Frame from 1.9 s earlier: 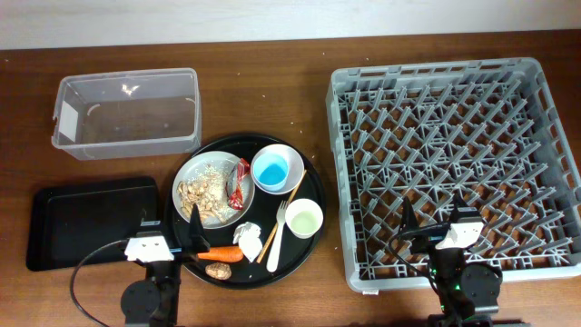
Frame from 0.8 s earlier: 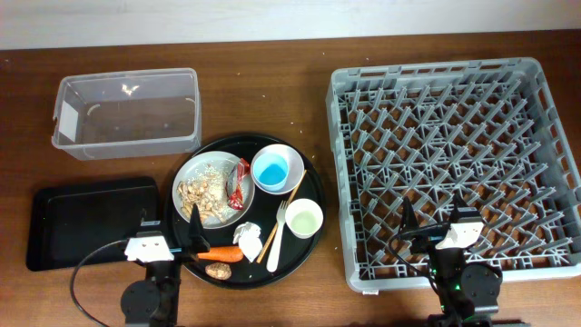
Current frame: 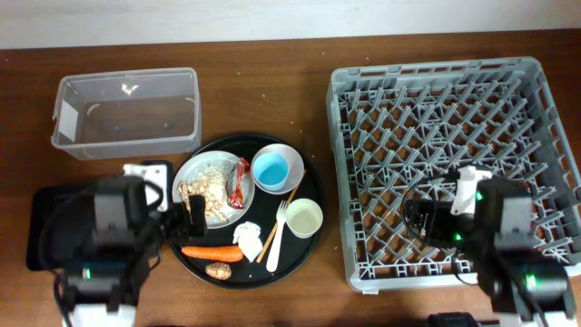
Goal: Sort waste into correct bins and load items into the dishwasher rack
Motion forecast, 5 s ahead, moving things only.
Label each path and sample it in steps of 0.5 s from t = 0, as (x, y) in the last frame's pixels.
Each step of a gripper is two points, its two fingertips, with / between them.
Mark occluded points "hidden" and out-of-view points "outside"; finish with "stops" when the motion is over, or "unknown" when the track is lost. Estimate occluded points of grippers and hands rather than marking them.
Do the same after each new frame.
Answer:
red foil wrapper: (238, 183) (238, 183) (239, 183) (169, 96) (181, 124) (179, 124) (179, 124) (173, 120) (167, 119) stops
crumpled white napkin: (248, 241) (248, 241) (248, 241) (248, 241) (248, 241) (249, 241) (248, 224) hidden hidden (159, 98) (159, 98)
blue cup: (271, 170) (271, 170) (271, 170) (271, 170) (271, 170) (271, 170) (271, 170) (271, 170) (271, 170) (278, 164) (300, 157)
robot's left gripper: (151, 202)/(201, 199) (215, 184)/(253, 186) (231, 188)/(231, 188) (148, 104)/(159, 102) (204, 204)/(223, 201) (232, 242)/(249, 241) (241, 226)/(242, 226) (149, 96)/(157, 94) (196, 141)/(215, 136) (257, 170)/(258, 170) (296, 154)/(296, 154)
robot's right gripper: (408, 204)/(456, 208) (403, 206)/(449, 212) (403, 206)/(449, 211) (403, 206)/(449, 211) (403, 208)/(449, 213) (404, 210)/(450, 215) (404, 210)/(450, 215) (404, 210)/(450, 215) (404, 209)/(450, 215) (404, 212)/(450, 217) (369, 185)/(404, 173)

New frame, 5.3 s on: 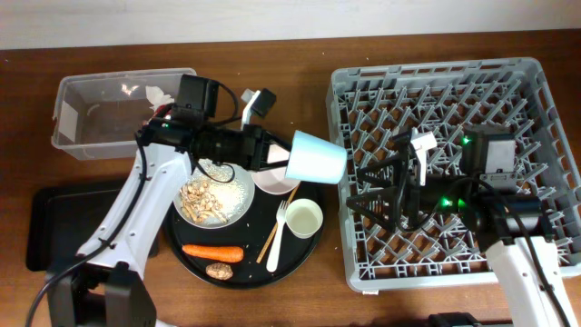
blue cup: (316, 158) (327, 161) (338, 164) (344, 165) (345, 161) (443, 188) (541, 214) hidden hidden hidden hidden
pale green cup: (304, 218) (304, 218) (304, 218) (304, 218) (304, 218) (304, 218) (304, 218) (305, 218) (305, 219) (300, 209) (321, 185)
robot's left gripper: (304, 159)/(304, 159) (331, 171)/(331, 171) (332, 167)/(332, 167) (332, 166)/(332, 166) (284, 153)/(290, 151) (213, 178)/(223, 176) (211, 180)/(221, 178) (211, 180)/(221, 177) (267, 193)/(283, 195) (284, 211)/(284, 211) (315, 158)/(315, 158)
robot's right gripper: (350, 201)/(358, 174) (351, 200)/(354, 172) (350, 193)/(356, 171) (351, 188)/(355, 170) (353, 181)/(361, 168) (450, 177)/(475, 182) (533, 212)/(552, 232) (507, 184)/(534, 223) (387, 186)/(426, 188) (386, 190)/(426, 191) (359, 183)/(375, 162)

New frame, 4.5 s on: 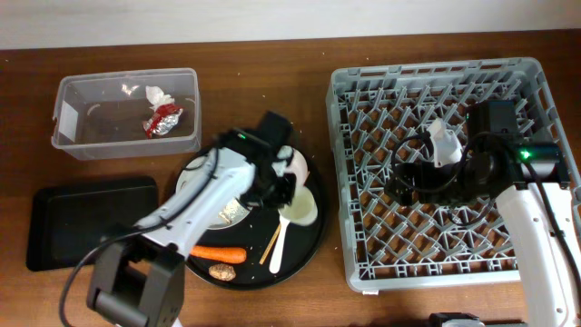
pale green cup: (299, 206) (322, 183) (340, 167) (338, 166) (357, 166) (438, 178) (514, 188) stops
pink bowl: (281, 170) (281, 170) (281, 170) (281, 170) (281, 170) (281, 170) (281, 170) (281, 170) (281, 170) (287, 163) (311, 138)
robot's left gripper: (283, 205)/(283, 205) (315, 158)/(315, 158) (326, 167)/(326, 167) (326, 165)/(326, 165) (312, 162)/(317, 163) (238, 174)/(250, 174) (237, 175)/(250, 174) (237, 175)/(250, 174) (239, 164)/(257, 165) (162, 192)/(192, 185) (159, 193)/(189, 184)
robot's right gripper: (386, 190)/(426, 191) (358, 182)/(373, 160) (345, 185)/(347, 158) (345, 187)/(350, 166) (348, 184)/(355, 168) (493, 160)/(517, 171) (503, 184)/(532, 208) (495, 178)/(531, 209) (372, 176)/(409, 172) (292, 180)/(324, 169) (300, 176)/(305, 175)

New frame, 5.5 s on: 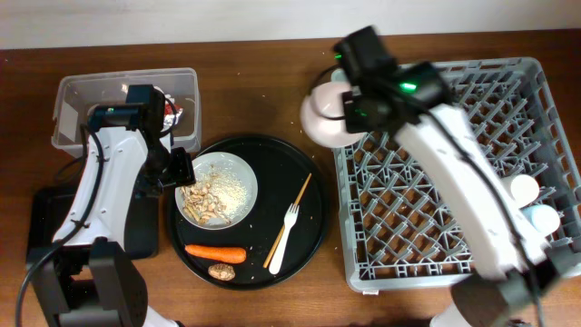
pink bowl: (333, 114) (401, 111) (469, 108) (507, 109) (495, 116) (479, 121) hidden hidden hidden hidden hidden
robot's left gripper: (159, 192)/(189, 184) (159, 192)/(190, 184) (162, 192)/(192, 183) (162, 192)/(192, 183) (162, 191)/(192, 183) (162, 191)/(192, 183) (162, 191)/(192, 183) (166, 191)/(199, 182) (244, 183)/(274, 182) (252, 173)/(276, 172) (252, 179)/(258, 178)
robot's right gripper: (365, 114)/(366, 114) (557, 105)/(557, 105) (532, 117)/(532, 117) (500, 126)/(504, 127) (477, 138)/(512, 143) (471, 120)/(489, 125) (434, 129)/(469, 132) (370, 160)/(412, 159) (399, 167)/(447, 168) stops

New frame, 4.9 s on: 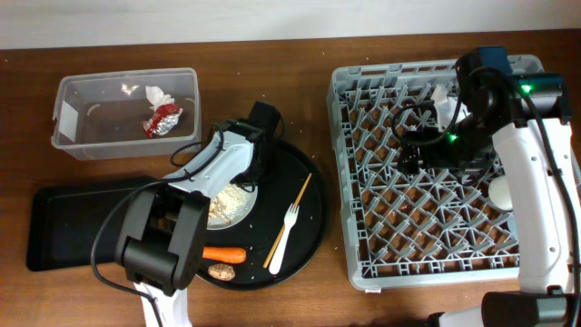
grey plate: (216, 191) (204, 188) (182, 199) (159, 200) (136, 196) (116, 190) (106, 182) (134, 177) (236, 183) (253, 193) (253, 193)
rice and peanut shells: (213, 195) (202, 195) (181, 205) (155, 214) (126, 222) (109, 227) stops
white plastic fork: (283, 239) (268, 247) (263, 252) (261, 254) (261, 254) (261, 254) (261, 254) (261, 254) (262, 255) (267, 259) (271, 264)
wooden chopstick: (288, 221) (276, 229) (271, 235) (270, 237) stops
orange carrot: (216, 253) (200, 248) (194, 253) stops
brown food lump: (221, 272) (196, 266) (192, 271) stops
round black tray: (247, 212) (240, 214) (236, 219) stops
robot's left gripper: (250, 179)/(264, 178) (247, 186)/(247, 186) (235, 186)/(235, 186) (175, 184)/(175, 184) (141, 180)/(141, 180) (118, 169)/(118, 169) (94, 174)/(94, 174) (129, 163)/(129, 163) (270, 182)/(270, 182) (240, 181)/(268, 188) (93, 201)/(141, 175)
robot's right gripper: (399, 168)/(447, 170) (399, 169)/(447, 170) (399, 169)/(447, 170) (400, 170)/(448, 171) (402, 170)/(450, 171) (402, 170)/(451, 171) (402, 170)/(451, 171) (402, 170)/(451, 171) (402, 171)/(451, 172) (402, 172)/(451, 173) (282, 188)/(320, 174)

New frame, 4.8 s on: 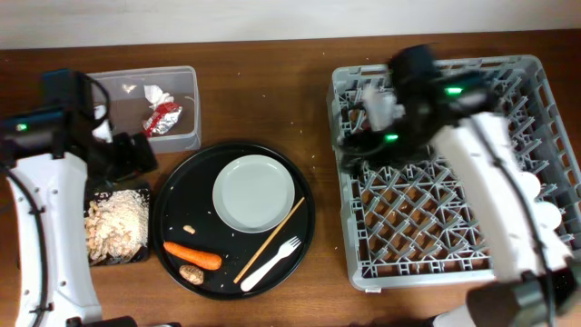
grey plate: (253, 193) (253, 193) (251, 195) (302, 145) hidden hidden (410, 123) stops
robot's left gripper: (103, 186)/(153, 164) (95, 202)/(142, 176) (94, 201)/(142, 176) (94, 201)/(142, 176) (95, 201)/(142, 176) (95, 201)/(143, 175) (98, 200)/(145, 175) (145, 215)/(193, 202) (117, 223)/(163, 200) stops
robot's right gripper: (337, 170)/(378, 160) (274, 198)/(307, 191) (276, 198)/(295, 193) (299, 182)/(300, 182) (493, 92)/(493, 92) (449, 129)/(450, 129) (388, 143)/(440, 148) (290, 214)/(336, 210) (241, 244)/(284, 263) (260, 249)/(292, 268) (267, 250)/(293, 266)

